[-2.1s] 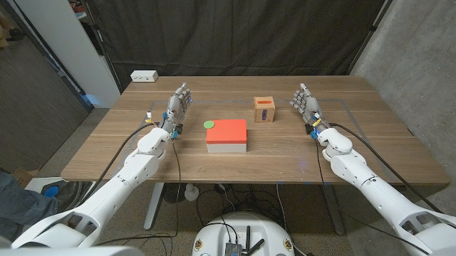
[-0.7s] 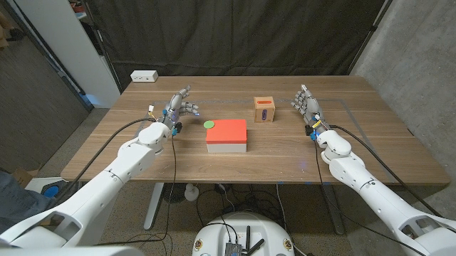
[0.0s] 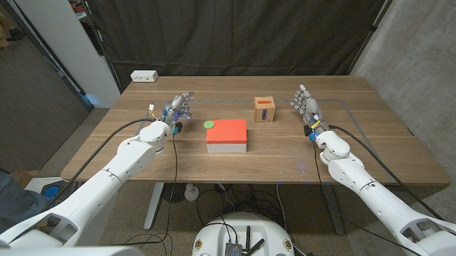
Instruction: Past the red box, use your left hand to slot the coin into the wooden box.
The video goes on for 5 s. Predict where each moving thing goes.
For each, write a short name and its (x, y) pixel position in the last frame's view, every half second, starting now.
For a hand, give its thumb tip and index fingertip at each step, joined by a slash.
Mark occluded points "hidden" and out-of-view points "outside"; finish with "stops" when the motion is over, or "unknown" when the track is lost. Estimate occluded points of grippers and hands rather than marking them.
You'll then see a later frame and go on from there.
left robot hand: (193, 93)/(192, 99) (193, 99)/(194, 103) (190, 104)/(191, 108) (189, 109)/(190, 113) (190, 113)/(191, 118) (191, 118)/(193, 123) (193, 121)/(195, 126) (193, 121)/(195, 127) (194, 121)/(194, 127) (194, 121)/(194, 125) (198, 121)/(197, 126)

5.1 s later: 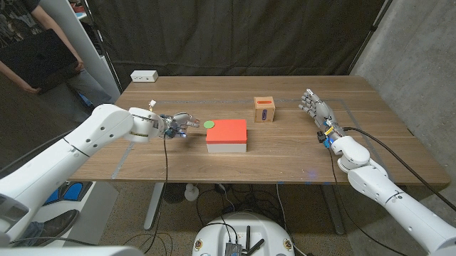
green coin: (209, 124) (209, 124) (209, 124) (209, 124) (209, 124) (209, 125) (209, 125) (209, 125) (206, 122) (205, 118) (203, 111)
left robot hand: (199, 121)/(198, 126) (202, 122)/(202, 126) (205, 122)/(205, 127) (207, 123)/(206, 127) (207, 123)/(206, 127) (208, 124)/(207, 127) (209, 124)/(207, 127) (207, 124)/(206, 127) (204, 121)/(204, 124) (203, 117)/(202, 119) (202, 111)/(201, 112)

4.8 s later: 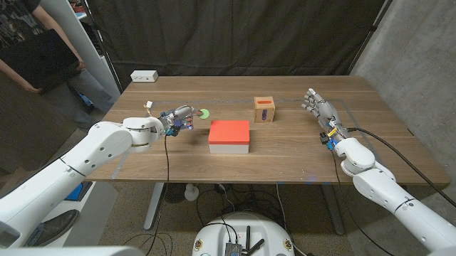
green coin: (204, 114) (203, 107) (205, 100) (210, 93) (217, 86) (224, 80) (230, 75) (237, 70) (243, 68) (249, 67) (253, 71)
left robot hand: (202, 113)/(202, 115) (202, 107)/(201, 108) (204, 100)/(203, 100) (209, 93)/(208, 93) (216, 86)/(214, 84) (222, 80)/(221, 78) (228, 75)/(228, 72) (234, 70)/(234, 68) (243, 68)/(242, 65) (251, 68)/(247, 64) (256, 71)/(252, 67)
right robot hand: (310, 89)/(307, 93) (313, 90)/(310, 93) (315, 90)/(312, 93) (318, 90)/(314, 93) (321, 91)/(317, 94) (323, 92)/(319, 95) (324, 93)/(320, 96) (326, 93)/(321, 97) (326, 95)/(321, 98) stops

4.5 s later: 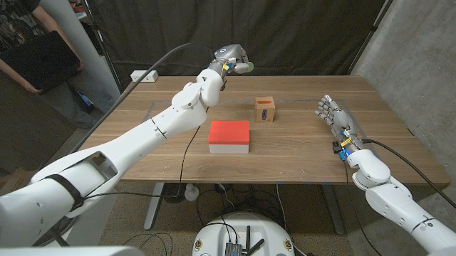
green coin: (249, 67) (253, 71) (257, 74) (258, 78) (260, 83) (261, 87) (261, 90) (262, 93) (263, 96) stops
left robot hand: (251, 68)/(247, 64) (256, 71)/(252, 67) (260, 74)/(257, 70) (261, 76)/(258, 74) (262, 80)/(260, 78) (263, 84)/(261, 82) (264, 87)/(261, 85) (264, 91)/(262, 88) (265, 94)/(263, 91) (265, 97)/(263, 93) (266, 98)/(264, 94)

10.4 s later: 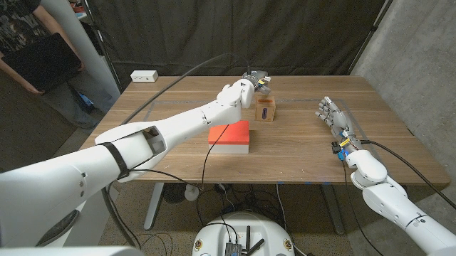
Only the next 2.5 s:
left robot hand: (270, 91)/(264, 85) (268, 85)/(263, 77) (259, 86)/(256, 75) (242, 90)/(238, 81) (224, 94)/(220, 86) (209, 97)/(206, 91)
right robot hand: (326, 97)/(322, 100) (324, 97)/(321, 100) (321, 96)/(318, 100) (317, 98)/(313, 100) (313, 99)/(309, 101) (310, 100)/(306, 102)

